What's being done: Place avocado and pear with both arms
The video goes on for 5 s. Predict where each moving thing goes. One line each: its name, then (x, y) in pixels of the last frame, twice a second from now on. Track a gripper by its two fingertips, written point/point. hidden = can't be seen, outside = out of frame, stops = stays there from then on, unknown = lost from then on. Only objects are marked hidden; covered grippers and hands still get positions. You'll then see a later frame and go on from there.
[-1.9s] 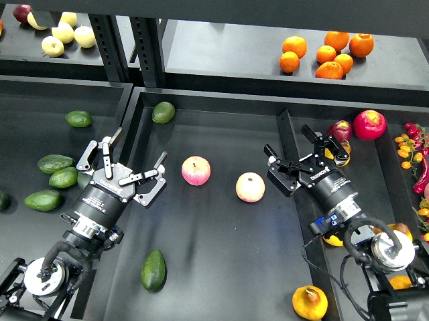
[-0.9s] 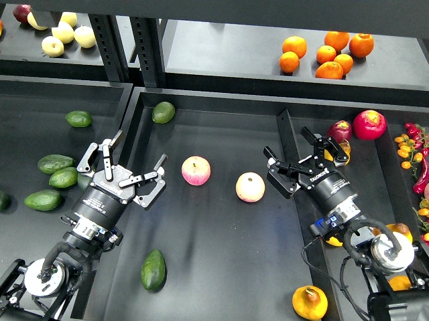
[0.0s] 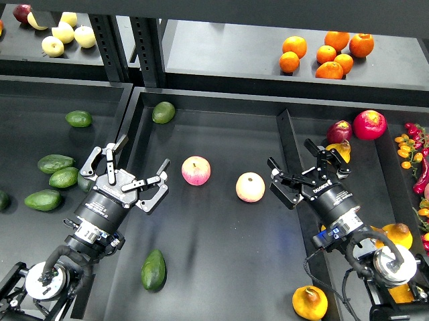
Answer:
robot's left gripper: (136, 141)/(174, 165) (163, 140)/(190, 177) (173, 152)/(179, 196) (175, 186)/(154, 222) (139, 213)/(105, 227) (174, 234)/(139, 231) (171, 243)/(137, 235) (175, 260)/(142, 250) (167, 260)/(135, 249) (165, 264)/(132, 254) (162, 273)/(134, 264)
robot's right gripper: (305, 150)/(272, 164) (304, 145)/(271, 160) (303, 128)/(270, 143) (303, 115)/(270, 131) (301, 104)/(268, 121) (301, 100)/(267, 117) stops

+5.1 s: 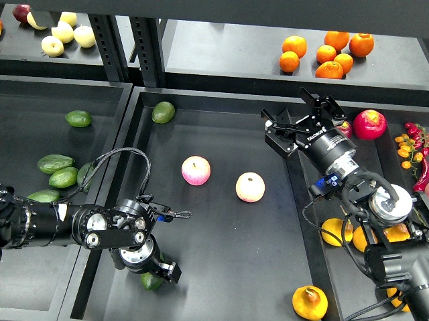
green avocado: (153, 270) (153, 270) (131, 236) (108, 202) (76, 179) (48, 193) (46, 217) (42, 221) (44, 224) (61, 230) (69, 223)
robot's left gripper: (160, 275)/(137, 267) (150, 274)/(146, 274) (162, 245)/(158, 245) (122, 186)/(118, 187) (73, 178)/(68, 180) (49, 195)/(43, 198) (48, 217)/(41, 222) (48, 220)/(34, 229) (48, 219)/(27, 231) (51, 215)/(23, 232) (69, 180)/(40, 205)
robot's right gripper: (301, 99)/(267, 116) (302, 101)/(268, 118) (301, 102)/(267, 119) (299, 104)/(265, 121) (295, 107)/(262, 124) (289, 111)/(256, 129) (288, 113)/(256, 131) stops

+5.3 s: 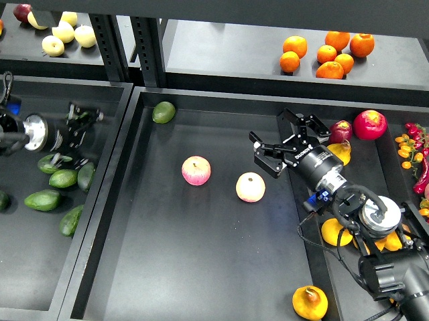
robot's left gripper: (105, 123)/(93, 157) (148, 120)/(156, 156) (173, 139)/(193, 170) (152, 142)/(178, 167) (139, 162)/(167, 184) (136, 179)/(164, 200) (139, 182)/(166, 203) stops
robot's right gripper: (287, 120)/(256, 139) (296, 132)/(266, 152) (312, 142)/(286, 168) (315, 132)/(299, 169) (286, 153)/(292, 195) (291, 214)/(315, 246) (297, 248)/(330, 269) (300, 267)/(336, 285) (297, 272)/(333, 288) (300, 278)/(334, 294) (310, 289)/(324, 296)

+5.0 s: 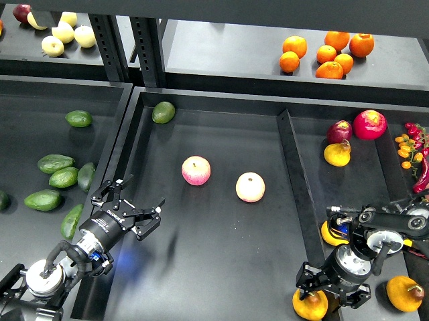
yellow pear: (310, 303) (302, 283) (291, 255) (341, 244) (365, 272) (371, 294) (370, 299) (370, 300) (370, 301) (367, 300) (366, 300)
robot's right gripper: (310, 289)/(324, 296) (306, 282)/(312, 286) (295, 241)/(300, 246) (354, 228)/(359, 234) (380, 262)/(385, 269) (378, 281)/(384, 288) (376, 286)/(383, 295) (374, 285)/(383, 297) (374, 283)/(388, 300) (369, 273)/(397, 307) (383, 255)/(407, 292)

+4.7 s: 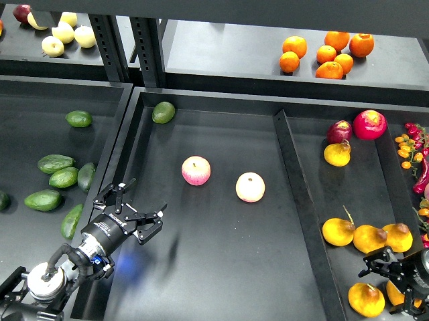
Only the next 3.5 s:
robot's left gripper: (142, 186)/(170, 208) (142, 186)/(169, 208) (142, 191)/(169, 212) (144, 195)/(170, 217) (146, 188)/(173, 211) (150, 167)/(177, 190) (157, 134)/(186, 159) unknown
robot's right gripper: (369, 267)/(396, 301) (382, 218)/(396, 256) (362, 162)/(355, 201) (337, 146)/(315, 180) (315, 144)/(284, 169) (313, 154)/(279, 171) (305, 150)/(271, 168) unknown

